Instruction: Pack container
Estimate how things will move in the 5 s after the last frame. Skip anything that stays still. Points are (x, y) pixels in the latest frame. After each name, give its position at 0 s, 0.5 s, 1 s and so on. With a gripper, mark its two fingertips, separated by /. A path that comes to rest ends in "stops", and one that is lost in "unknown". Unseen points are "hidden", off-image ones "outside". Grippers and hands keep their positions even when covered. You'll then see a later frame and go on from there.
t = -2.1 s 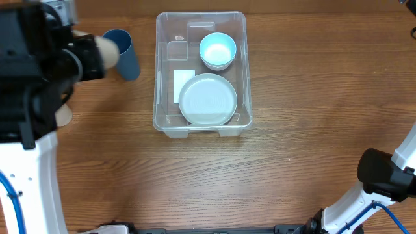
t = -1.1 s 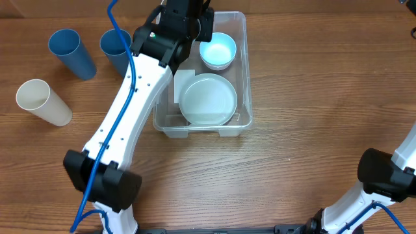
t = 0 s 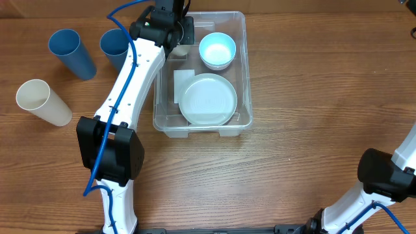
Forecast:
beige cup: (44, 102) (44, 102) (44, 102) (44, 102) (44, 102) (44, 102) (44, 102) (44, 102) (59, 87) (98, 19) (153, 12)
robot's left gripper: (180, 29)/(180, 29) (176, 31)/(176, 31) (181, 39)/(181, 39) (178, 33)/(179, 33) (162, 28)/(191, 27) (119, 58)/(161, 55) (16, 99)/(48, 70) (42, 94)/(69, 79) (75, 98)/(75, 98) (110, 19)/(111, 19) (164, 8)/(164, 8)

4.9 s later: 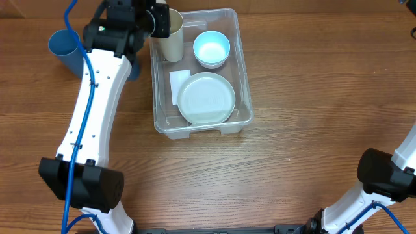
beige cup: (151, 10) (161, 20) (165, 25) (166, 25) (166, 21) (166, 14) (167, 17) (168, 19) (169, 23) stops
robot's left gripper: (160, 13)/(160, 13) (175, 19)/(175, 19) (169, 21)/(169, 21) (161, 21)/(177, 22) (157, 13)/(182, 16) outside (165, 10)/(175, 12) (172, 7)/(182, 9) outside (103, 28)/(124, 27) (109, 39)/(126, 40)

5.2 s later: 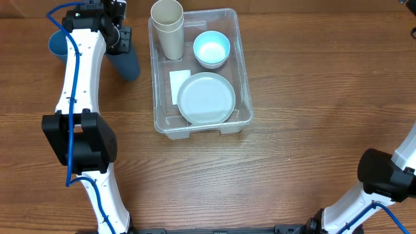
blue cup: (120, 54) (120, 54) (120, 54) (119, 55) (118, 56) (123, 50) (139, 34) (160, 36) (176, 57) (172, 62) (171, 64)
robot's left gripper: (112, 41)/(127, 44) (108, 42)/(125, 44) (107, 32)/(124, 36) (120, 47)/(129, 50) (122, 50)/(129, 51) (128, 52)/(129, 52) (112, 23)/(112, 23) (187, 37)/(187, 38) (186, 50)/(186, 50) (181, 60)/(183, 62) (166, 42)/(192, 53)

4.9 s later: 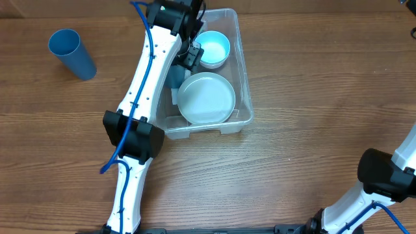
blue cup: (72, 54) (72, 54) (72, 54) (72, 54) (74, 57) (100, 45) (149, 28) (168, 43) (170, 54) stops
robot's left gripper: (168, 53)/(191, 64) (70, 24)/(107, 25) (72, 39)/(98, 32) (75, 40)/(100, 37) (84, 47)/(86, 46) (103, 27)/(104, 27) (170, 18)/(171, 18) (178, 36)/(178, 36) (160, 33)/(188, 42) (139, 39)/(183, 43) (60, 30)/(123, 34)

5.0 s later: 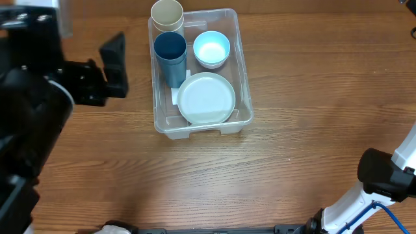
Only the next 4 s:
robot's left gripper: (60, 30)/(123, 34) (90, 98)/(135, 102) (112, 131)/(148, 134) (118, 136)/(152, 139) stops
robot's right gripper: outside outside outside outside outside/(350, 3) (326, 65)/(364, 77) (288, 126)/(322, 122) (287, 131)/(321, 127) (288, 131)/(324, 126)

